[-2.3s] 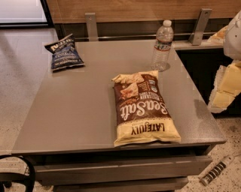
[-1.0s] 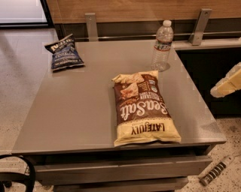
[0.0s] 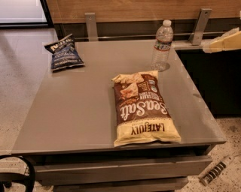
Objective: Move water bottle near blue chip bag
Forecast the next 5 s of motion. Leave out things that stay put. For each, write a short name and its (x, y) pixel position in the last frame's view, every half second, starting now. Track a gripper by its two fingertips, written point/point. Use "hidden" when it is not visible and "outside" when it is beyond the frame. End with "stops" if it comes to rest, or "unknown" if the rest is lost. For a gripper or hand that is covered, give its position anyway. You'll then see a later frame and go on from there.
clear plastic water bottle: (163, 47) (163, 47) (163, 47) (163, 47) (163, 47) (163, 47) (163, 47) (161, 47) (159, 48) (159, 47) (163, 35)
robot gripper: (205, 48)/(239, 15) (201, 49)/(236, 16) (183, 49)/(217, 21) (168, 49)/(199, 27) (157, 50)/(183, 31) (155, 53)/(180, 34) (155, 52)/(176, 36) (154, 50)/(172, 37) (154, 48)/(168, 39) (154, 45)/(166, 38) (157, 34)/(168, 27)

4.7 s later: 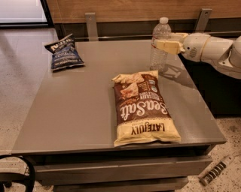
clear plastic water bottle: (160, 45) (161, 29) (154, 12) (137, 6) (126, 3) (117, 6) (106, 14) (93, 20) (85, 26) (82, 33) (88, 33)
robot gripper: (156, 43)/(167, 36) (155, 26)/(166, 20) (149, 4)/(160, 0) (132, 1)/(142, 0) (120, 0)/(130, 0) (110, 3)/(120, 1) (99, 11)/(107, 4) (87, 17)/(95, 11) (78, 24)/(87, 17) (75, 30)/(84, 23) (81, 30)/(90, 23)

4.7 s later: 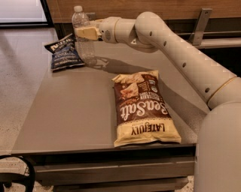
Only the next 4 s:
clear plastic water bottle: (84, 35) (91, 33) (92, 33) (91, 34) (90, 38) (91, 38) (91, 38) (93, 38) (95, 36)
robot gripper: (76, 32)/(85, 25) (83, 30)/(92, 23) (85, 30)/(93, 23) (84, 32)/(92, 25) (83, 36)/(92, 29) (84, 36)/(92, 30) (84, 37)/(93, 31) (85, 38)/(94, 31) (85, 39)/(97, 30)

